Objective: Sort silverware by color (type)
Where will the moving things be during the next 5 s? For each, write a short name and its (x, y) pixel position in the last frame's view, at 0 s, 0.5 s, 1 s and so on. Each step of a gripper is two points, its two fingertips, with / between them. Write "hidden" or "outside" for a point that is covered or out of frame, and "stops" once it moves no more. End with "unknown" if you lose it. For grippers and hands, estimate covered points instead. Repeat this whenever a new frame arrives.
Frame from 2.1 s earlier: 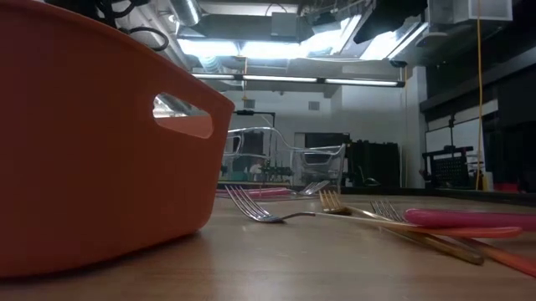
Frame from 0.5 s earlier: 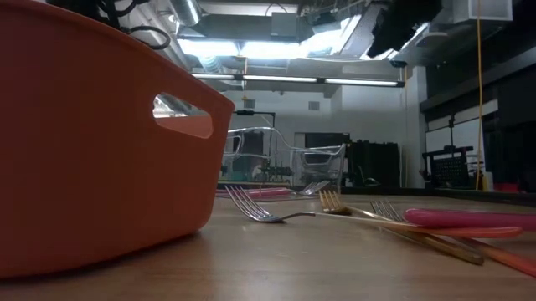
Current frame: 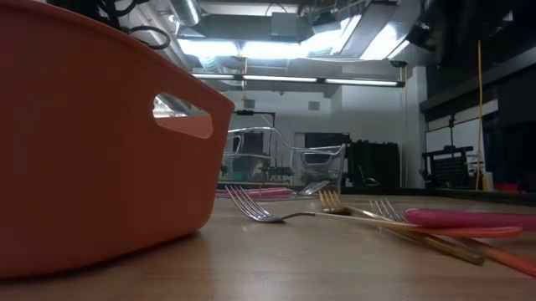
pink-handled fork: (507, 222) (507, 222) (505, 221) (503, 221) (501, 221) (501, 221) (495, 221) (503, 213) (455, 183) (392, 149) (329, 115)
robot's left gripper: (112, 136)/(117, 135) (112, 136)/(117, 135) (112, 136)/(117, 135) (113, 136)/(117, 135) (116, 135)/(120, 134) (116, 135)/(120, 134) (117, 135)/(121, 134) (117, 135)/(121, 134) (118, 134)/(123, 133) (120, 134)/(124, 133) (123, 133)/(128, 132)
robot's right gripper: (465, 51)/(447, 66) outside/(531, 126) outside outside/(527, 205) outside/(524, 227) outside/(528, 243) outside outside outside/(533, 162) (437, 109)/(435, 109) (343, 114)/(342, 114)

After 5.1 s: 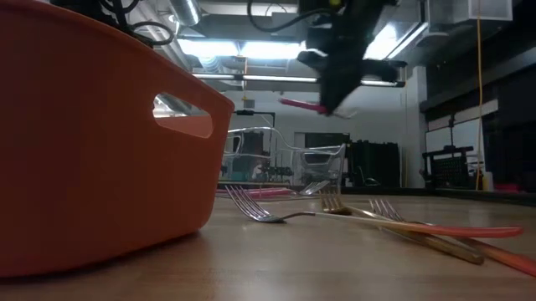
pink-handled fork: (317, 109) (294, 130) (283, 166) (285, 180) (285, 184) (285, 188) stops
robot's left gripper: (123, 133)/(128, 132) (124, 133)/(129, 132) (124, 133)/(129, 132) (124, 133)/(129, 132) (124, 133)/(129, 132) (124, 133)/(129, 132) (128, 132)/(132, 131) (164, 123)/(168, 122) (189, 122)/(190, 123) (179, 129)/(178, 130) (169, 158)/(167, 159)
robot's right gripper: (325, 113)/(323, 113) (297, 134)/(296, 134) (287, 170)/(286, 170) (289, 186)/(288, 186) (290, 187)/(287, 186) (292, 188)/(285, 185) (292, 184)/(286, 182) (288, 132)/(283, 130) (297, 89)/(290, 88) (296, 79)/(288, 79) (296, 79)/(288, 79)

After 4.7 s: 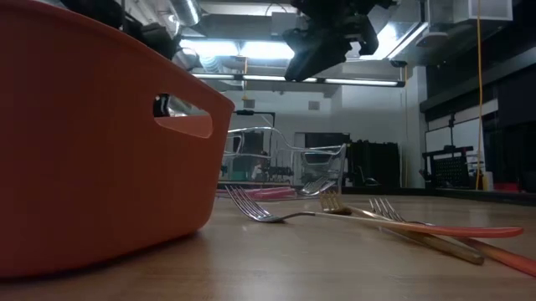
robot's left gripper: (175, 135)/(173, 137) (167, 172)/(163, 173) (164, 186)/(159, 188) (167, 186)/(163, 187) (167, 186)/(163, 187) (163, 186)/(158, 188) (167, 186)/(161, 187) (162, 192)/(156, 193) (163, 191)/(157, 193) (160, 193)/(160, 193) (164, 190)/(164, 190)

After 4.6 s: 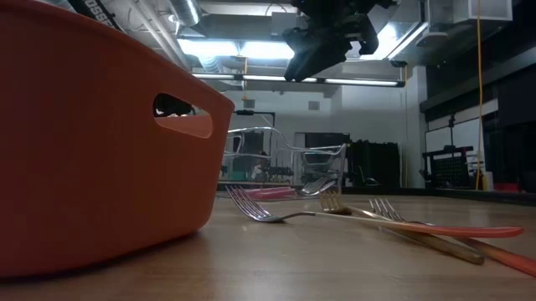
robot's left gripper: (160, 193)/(160, 193) (169, 187)/(169, 187) (172, 184)/(172, 184) (171, 186)/(167, 188) (175, 186)/(169, 187) (172, 187)/(165, 189) (169, 200)/(162, 201) (167, 201)/(162, 202) (165, 201)/(164, 201) (170, 186)/(169, 186) (178, 157)/(177, 157)
robot's right gripper: (296, 79)/(288, 79) (296, 79)/(288, 79) (296, 79)/(288, 79) (296, 79)/(288, 79) (295, 79)/(288, 79) (296, 79)/(288, 79) (296, 79)/(288, 79) (296, 79)/(288, 79) (296, 79)/(288, 79) (304, 67)/(296, 67) (333, 64)/(325, 64)

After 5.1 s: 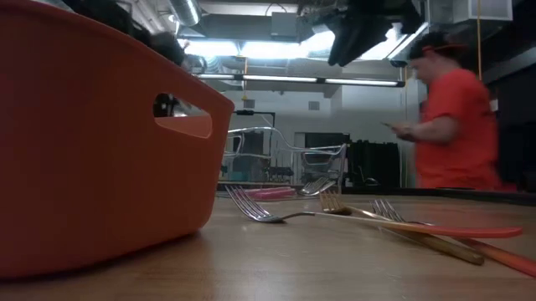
orange plastic basket: (96, 145) (96, 145) (96, 145) (94, 145) (91, 144) (87, 135) (89, 125) (89, 122) (84, 140) (80, 150) (80, 150)
robot's left gripper: (179, 146)/(179, 146) (188, 87)/(188, 86) (167, 62)/(167, 61) (121, 49)/(120, 47) (69, 114)/(68, 113) (49, 198)/(47, 197) (48, 216)/(39, 214) (50, 218)/(35, 214) (69, 189)/(56, 183) (83, 142)/(71, 132) (197, 86)/(194, 81)
robot's right gripper: (339, 65)/(331, 65) (355, 70)/(347, 70) (355, 69)/(347, 70) (355, 69)/(347, 69) (355, 69)/(347, 69) (355, 69)/(347, 69) (355, 69)/(347, 69) (355, 69)/(347, 69) (355, 69)/(347, 69) (356, 67)/(347, 68) (357, 58)/(350, 62)

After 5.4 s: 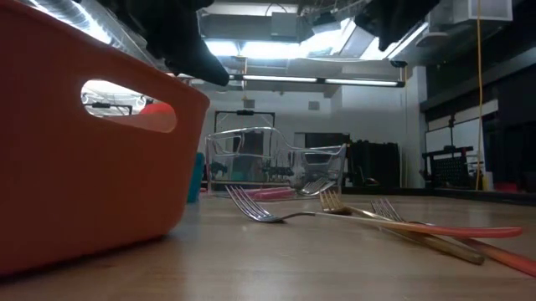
robot's right gripper: (393, 42)/(382, 50) (459, 21)/(446, 33) outside outside outside outside outside outside outside outside outside

